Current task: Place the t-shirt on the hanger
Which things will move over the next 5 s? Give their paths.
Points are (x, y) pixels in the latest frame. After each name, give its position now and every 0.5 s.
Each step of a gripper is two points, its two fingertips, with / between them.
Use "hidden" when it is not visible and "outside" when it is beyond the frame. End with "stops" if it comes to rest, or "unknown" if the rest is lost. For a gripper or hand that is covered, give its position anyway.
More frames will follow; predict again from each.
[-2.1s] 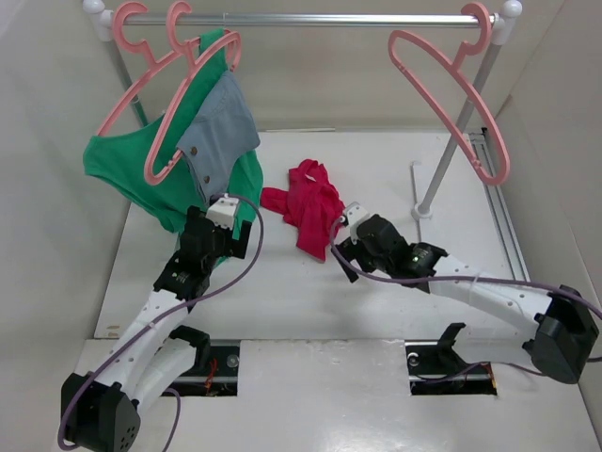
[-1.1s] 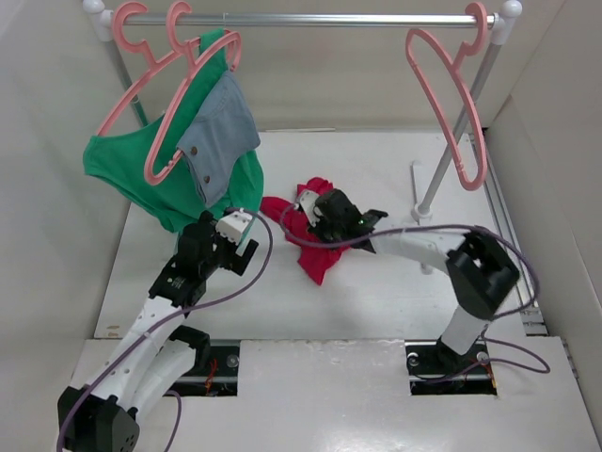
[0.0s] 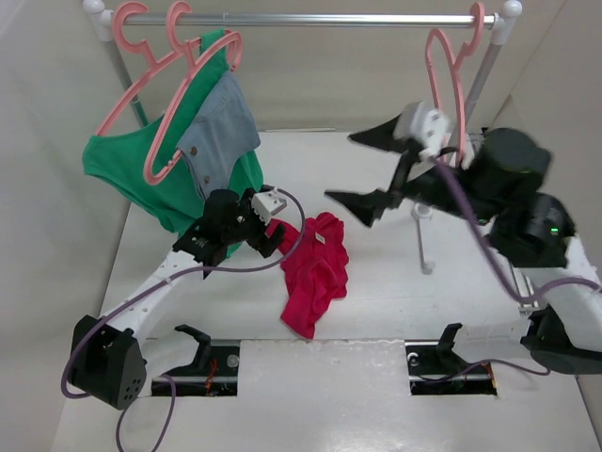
pink hanger: (451, 96) (451, 96) (450, 96) (434, 96) (371, 109) (365, 175) (386, 217) (388, 221) (390, 226) (389, 241) (375, 256)
robot's left gripper: (266, 214)/(284, 238) (265, 215)/(284, 238) (264, 214)/(283, 238) (263, 215)/(283, 238) (266, 220)/(282, 239) (309, 217)/(321, 240) (323, 211)/(336, 227) (325, 205)/(336, 219) (323, 222)/(324, 224) (318, 214)/(319, 215) (317, 207)/(318, 209)
robot's right gripper: (327, 185)/(350, 134) (451, 114)/(508, 103) (454, 121)/(466, 118) (446, 121)/(448, 120) (397, 124)/(398, 122) (386, 203)/(388, 202) (405, 234)/(406, 233) (404, 236)/(406, 235) (407, 239)/(408, 238) (402, 255)/(403, 254) (393, 273)/(394, 272)

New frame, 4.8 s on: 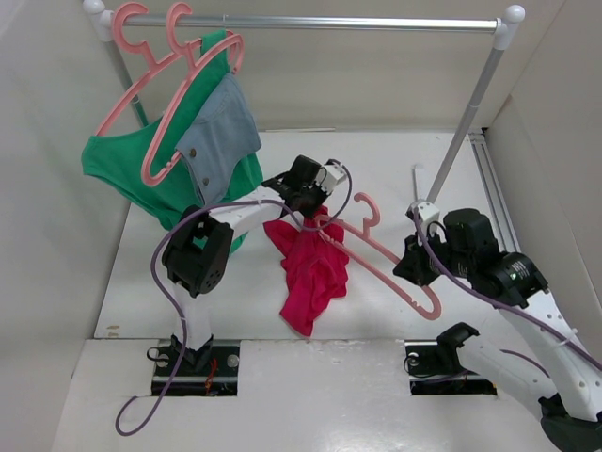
red t-shirt: (310, 265) (310, 260) (312, 249) (326, 204) (334, 193) (331, 196) (326, 202) (324, 214) (322, 217) (318, 207) (315, 207)
pink hanger: (376, 256) (372, 255) (371, 242) (377, 199) (374, 178) (365, 185) (359, 198) (357, 205) (347, 191) (342, 167) (341, 164)
robot's left gripper: (317, 209)/(318, 210) (320, 201)/(321, 202) (320, 193)/(322, 194) (347, 156)/(348, 157) (367, 165)/(368, 167) (353, 159)/(357, 178) (325, 157)/(326, 197) (329, 181)/(328, 185) (322, 186)/(322, 190) (314, 174)/(316, 178) (314, 175)/(316, 179)
robot's right gripper: (393, 270)/(394, 269) (388, 273)/(389, 272) (394, 259)/(396, 258) (398, 212)/(399, 212) (389, 188)/(391, 187) (385, 206)/(386, 205) (376, 213)/(377, 211) (374, 214)/(375, 213) (372, 201)/(399, 177) (361, 214)/(390, 202) (339, 211)/(357, 209)

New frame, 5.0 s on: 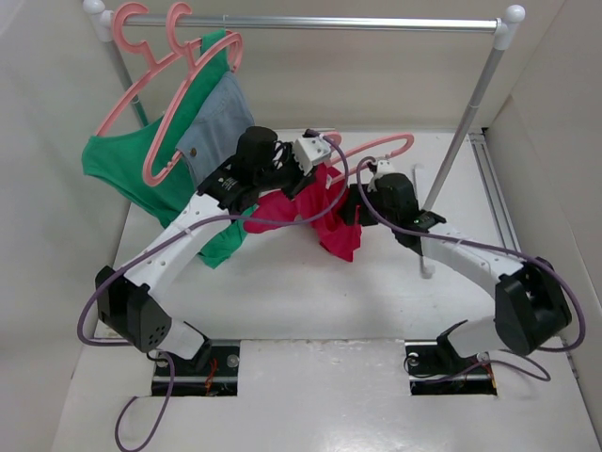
red t-shirt: (315, 207) (327, 217) (339, 219) (341, 230) (337, 230) (338, 232) (369, 229) (380, 224) (380, 228) (395, 210) (422, 157)
pink hanger: (340, 164) (335, 192) (342, 206) (346, 213) (343, 214) (344, 217) (367, 204) (383, 197) (388, 200) (402, 172) (454, 98)
robot's left gripper: (314, 175)/(316, 179) (301, 194)/(302, 198) (301, 210)/(301, 214) (318, 213)/(317, 217) (318, 216)/(317, 220) (314, 209)/(314, 213) (292, 168)/(300, 206) (290, 147)/(302, 184) (290, 172)/(291, 175) (275, 162)/(290, 196) (279, 159)/(296, 193)
robot's right gripper: (339, 211)/(357, 209) (399, 213)/(399, 213) (412, 206)/(412, 206) (370, 223)/(384, 203) (353, 228)/(364, 204) (352, 220)/(353, 219) (387, 219)/(387, 218) (401, 195)/(402, 194) (408, 209)/(408, 208) (425, 181)/(426, 180) (470, 112)/(471, 112)

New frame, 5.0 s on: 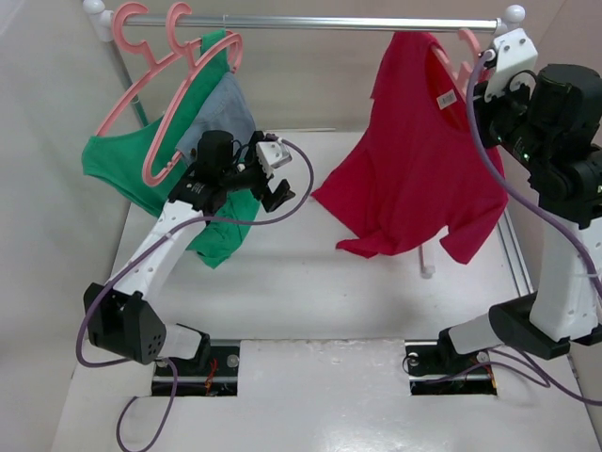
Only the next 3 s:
red t-shirt: (423, 155) (444, 122) (434, 121) (436, 142) (438, 141) (441, 137) (442, 136)
pink hanger: (455, 96) (475, 68) (464, 68) (461, 83) (458, 87) stops
robot's left gripper: (279, 160)/(296, 194) (279, 171)/(295, 204) (278, 174)/(295, 208) (278, 176)/(294, 210) (271, 204)/(290, 232) (247, 233)/(273, 254) (237, 233)/(266, 250)
robot's right gripper: (472, 110)/(474, 109) (486, 81)/(488, 80) (466, 87)/(467, 87) (461, 102)/(513, 88) (393, 149)/(428, 113) (378, 225)/(407, 210) (376, 231)/(405, 219)

